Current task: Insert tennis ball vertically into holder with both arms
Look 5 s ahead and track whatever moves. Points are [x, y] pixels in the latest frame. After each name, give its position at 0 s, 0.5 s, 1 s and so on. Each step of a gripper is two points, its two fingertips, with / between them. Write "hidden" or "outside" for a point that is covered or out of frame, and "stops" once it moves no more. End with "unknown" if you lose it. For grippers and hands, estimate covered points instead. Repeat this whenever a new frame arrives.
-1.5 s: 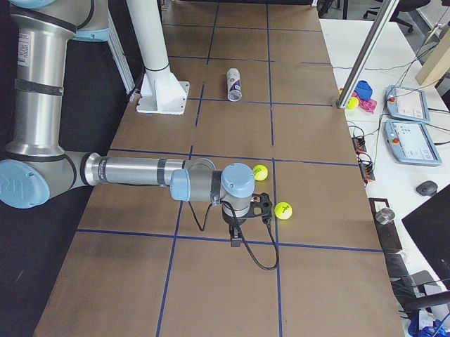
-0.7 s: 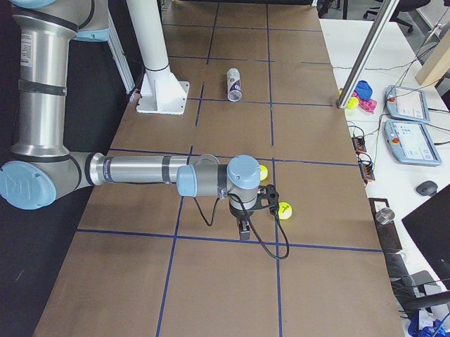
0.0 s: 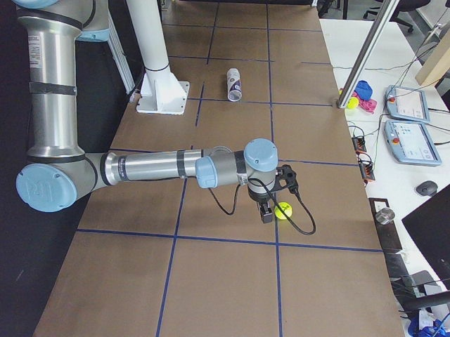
clear tennis ball can: [234, 85] [234, 85] [234, 85] [234, 85] [234, 85] [234, 85] [234, 85] [234, 85] [234, 86] [239, 81] [246, 73]
robot's left gripper: outside/[268, 1] [284, 17]/[273, 22] [278, 44]/[264, 48] [261, 62]/[246, 67] [246, 74]/[230, 77] [241, 83]/[226, 86] [241, 87]/[226, 90] [241, 91]/[226, 94] [241, 94]/[228, 97] [242, 93]/[230, 96] [254, 78]/[241, 82]

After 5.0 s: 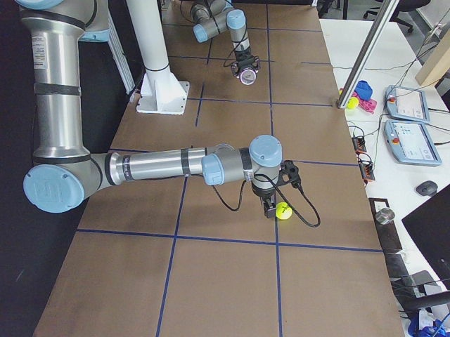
clear tennis ball can: [247, 73] [250, 67] [254, 62] [253, 69] [252, 75] [252, 81] stops
robot's left gripper: [255, 77]/[242, 81] [265, 63]/[251, 67] [265, 60]/[250, 64] [260, 61]/[245, 64] [261, 68]/[247, 71] [261, 73]/[247, 75] stops
robot's right gripper: [259, 191]/[268, 213] [259, 191]/[268, 213] [259, 190]/[268, 213] [259, 190]/[268, 212] [260, 190]/[268, 212] [259, 190]/[268, 212] [260, 190]/[268, 212] [261, 189]/[269, 211] [266, 176]/[273, 197] [265, 164]/[272, 182] [262, 158]/[269, 174]

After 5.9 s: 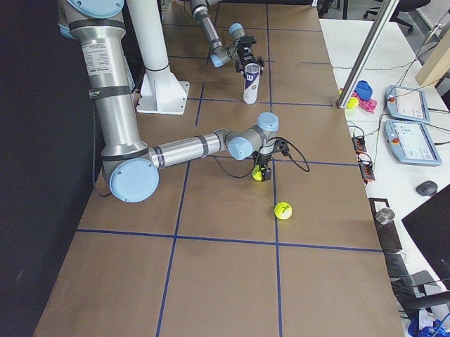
yellow tennis ball: [260, 173] [261, 171] [263, 145] [266, 107] [263, 84] [256, 67] [252, 57] [252, 60] hidden hidden hidden
robot's right gripper: [256, 165]/[263, 180] [253, 168]/[260, 181] [261, 153]/[266, 163] [265, 108]/[269, 118] [258, 71]/[259, 80] [250, 55]/[251, 64] [249, 57]/[249, 65] [250, 59]/[250, 67] [250, 56]/[250, 67] [253, 58]/[255, 69] [270, 76]/[274, 88]

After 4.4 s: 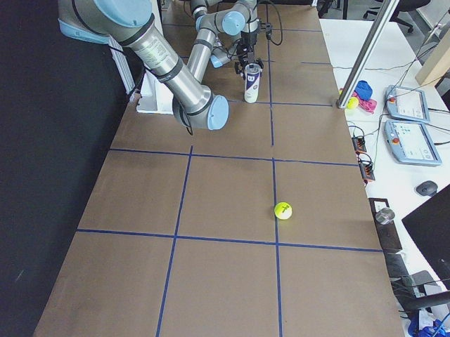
yellow tennis ball with black logo: [283, 211] [283, 211] [283, 211] [283, 211] [283, 211] [283, 211] [283, 211] [283, 201] [283, 168] [284, 135] [272, 102]
robot's right gripper: [251, 57]/[252, 68] [265, 69]/[268, 81] [281, 96]/[288, 109] [296, 131]/[308, 146] [298, 171]/[312, 188] [289, 192]/[302, 208] [278, 199]/[291, 216] [277, 205]/[286, 217] [284, 187]/[292, 199] [282, 135]/[287, 147] [265, 81]/[267, 92]

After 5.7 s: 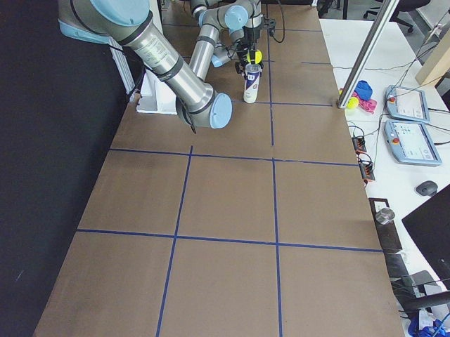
robot's left gripper: [261, 76]/[247, 79] [261, 77]/[247, 79] [261, 77]/[247, 79] [261, 76]/[247, 79] [263, 72]/[248, 75] [266, 62]/[250, 65] [284, 53]/[270, 59] [302, 39]/[290, 45] [305, 28]/[296, 35] [297, 17]/[292, 24] [281, 9]/[277, 15]
robot's right gripper: [254, 56]/[253, 64] [251, 55]/[251, 63] [251, 51]/[250, 62] [252, 52]/[251, 63] [261, 61]/[262, 73] [272, 78]/[276, 91] [282, 113]/[290, 127] [279, 152]/[290, 170] [256, 193]/[264, 216] [238, 210]/[242, 234] [238, 211]/[241, 235]

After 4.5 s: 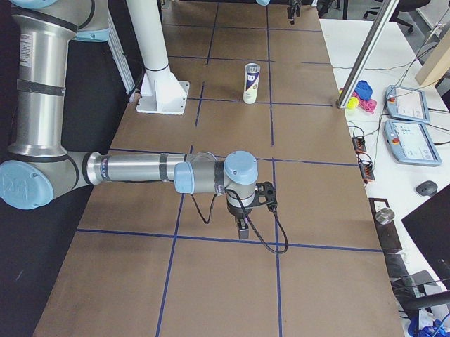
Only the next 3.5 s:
robot's left gripper: [296, 16]/[292, 23] [280, 8]/[277, 15] outside/[256, 2] outside stops

